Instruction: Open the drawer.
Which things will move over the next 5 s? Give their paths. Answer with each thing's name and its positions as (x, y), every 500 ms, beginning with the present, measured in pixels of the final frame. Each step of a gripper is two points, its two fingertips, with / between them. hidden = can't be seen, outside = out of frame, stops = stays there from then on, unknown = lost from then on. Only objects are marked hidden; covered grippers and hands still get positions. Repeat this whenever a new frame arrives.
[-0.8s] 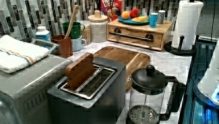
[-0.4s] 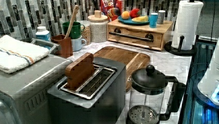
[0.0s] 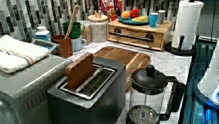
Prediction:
black robot gripper: (98, 13)/(115, 11) (109, 22)/(120, 18) (114, 23)/(122, 18) (117, 23)/(124, 17) (120, 25)/(125, 18) (121, 31)/(127, 24) (123, 34)/(128, 27) (121, 34)/(127, 27) (118, 35)/(126, 29) (117, 39)/(123, 33) (118, 42)/(124, 35)

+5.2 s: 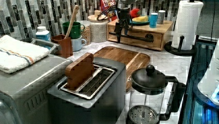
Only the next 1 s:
black robot gripper: (119, 43)/(125, 36) (123, 44)/(130, 37) (123, 44)/(131, 38)

